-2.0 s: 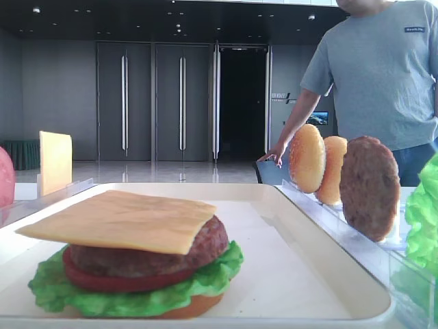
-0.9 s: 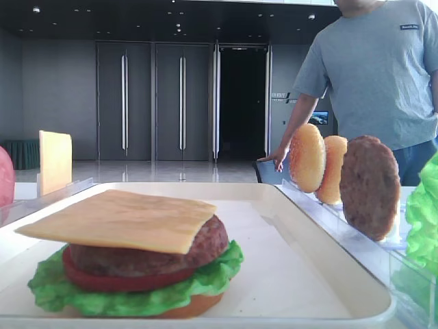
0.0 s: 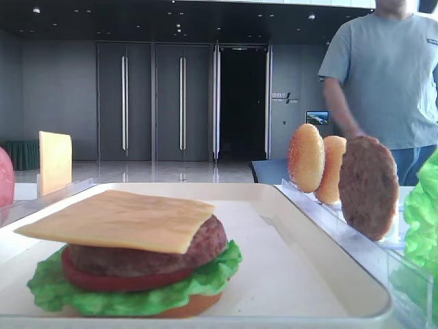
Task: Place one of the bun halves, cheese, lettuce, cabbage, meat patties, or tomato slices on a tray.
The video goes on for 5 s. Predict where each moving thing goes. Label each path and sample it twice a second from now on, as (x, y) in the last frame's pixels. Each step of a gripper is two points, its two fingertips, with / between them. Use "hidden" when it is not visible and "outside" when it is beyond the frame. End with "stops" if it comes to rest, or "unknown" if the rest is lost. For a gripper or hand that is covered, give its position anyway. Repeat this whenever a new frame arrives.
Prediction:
sesame bun half: (307, 158) (307, 158) (307, 158) (307, 158) (307, 158) (307, 158) (307, 158) (307, 158) (307, 158) (311, 105) (337, 36)
robot's right gripper: (433, 18)/outside (295, 58)/(326, 63) (279, 90)/(309, 95) (287, 111)/(316, 115) (283, 135)/(312, 139) (282, 139)/(311, 143) (282, 139)/(311, 143) (284, 150)/(313, 154) (296, 152)/(310, 154) (294, 91)/(308, 93) (307, 19)/(325, 23)

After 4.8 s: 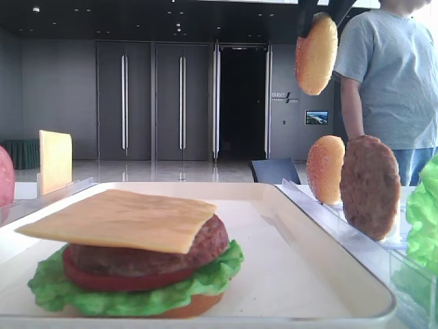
sesame bun half: (316, 54) (378, 0) hidden hidden hidden (101, 93) (118, 135) (127, 154) (128, 161) (131, 170) (149, 196)
robot's right gripper: (302, 42)/(318, 45) outside outside outside outside (123, 59)/(135, 95) (128, 94)/(140, 127) (133, 113)/(147, 144) (133, 117)/(148, 149) (132, 114)/(154, 162) (183, 133)/(210, 167)

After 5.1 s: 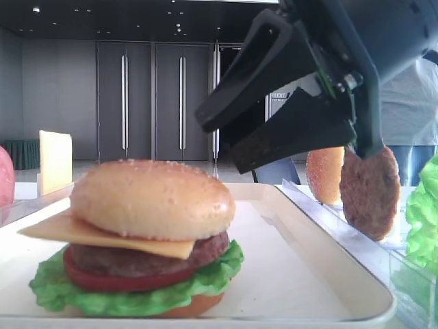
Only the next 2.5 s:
robot's right gripper: (194, 133)/(221, 163) (371, 107)/(394, 115) outside stops

